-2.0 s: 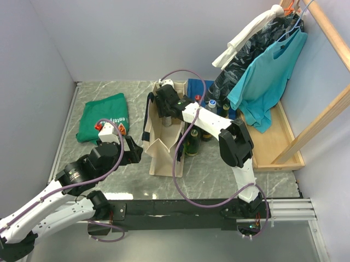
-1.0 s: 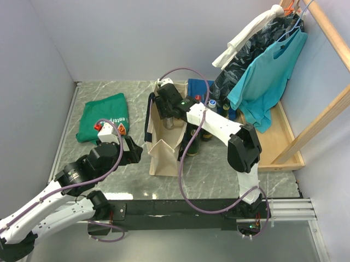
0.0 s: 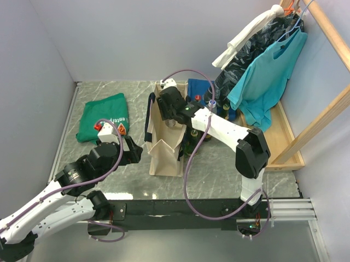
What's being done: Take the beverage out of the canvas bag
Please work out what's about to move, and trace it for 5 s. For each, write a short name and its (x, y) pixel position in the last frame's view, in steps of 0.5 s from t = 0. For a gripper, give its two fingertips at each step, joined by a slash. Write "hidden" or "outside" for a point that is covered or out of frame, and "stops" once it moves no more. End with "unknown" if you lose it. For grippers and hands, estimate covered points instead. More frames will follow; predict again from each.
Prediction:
robot's left gripper: (123, 150)/(142, 148) (123, 150)/(141, 148) (122, 150)/(141, 148) (121, 150)/(139, 148) (118, 149)/(136, 146) (107, 149)/(124, 145) (117, 149)/(135, 147) (116, 148)/(134, 146) (115, 148)/(133, 145) (122, 144)/(140, 145) (125, 131)/(145, 134)

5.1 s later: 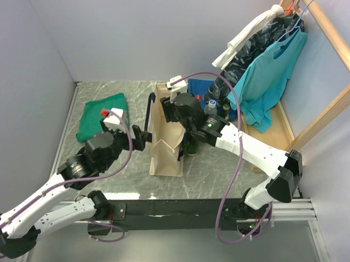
silver beverage can: hidden (172, 109) hidden hidden (190, 100) (205, 99) (224, 106) hidden hidden hidden (218, 136)
robot's left gripper: (127, 127)/(147, 131) (127, 111)/(146, 115) (128, 107)/(146, 112) (131, 110)/(148, 115) (130, 111)/(147, 115) stops
robot's right gripper: (165, 108)/(177, 103) (168, 105)/(181, 100) (169, 106)/(181, 101) (171, 109)/(184, 103) (186, 100)/(201, 94) (197, 98)/(212, 95) (222, 105)/(238, 104) (228, 113)/(243, 114) (227, 122)/(240, 123) (222, 124)/(235, 125) (215, 130)/(228, 130)

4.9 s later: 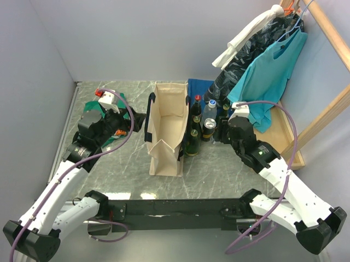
silver beverage can: (218, 135) (214, 137) (212, 140) (209, 141) stops
robot's right gripper: (216, 129)/(229, 129) (212, 132)/(225, 132) (210, 135)/(222, 135) (206, 137)/(218, 137) (204, 137)/(216, 137) (204, 137)/(215, 137) (203, 137)/(215, 136) (202, 136)/(215, 136) (202, 135)/(215, 135) (202, 133)/(217, 133) (207, 129)/(226, 130)

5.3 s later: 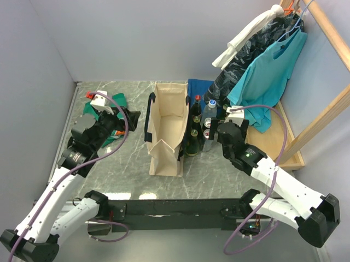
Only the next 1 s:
robot's right gripper: (215, 127)/(235, 129) (234, 123)/(253, 130) (241, 127)/(259, 137)

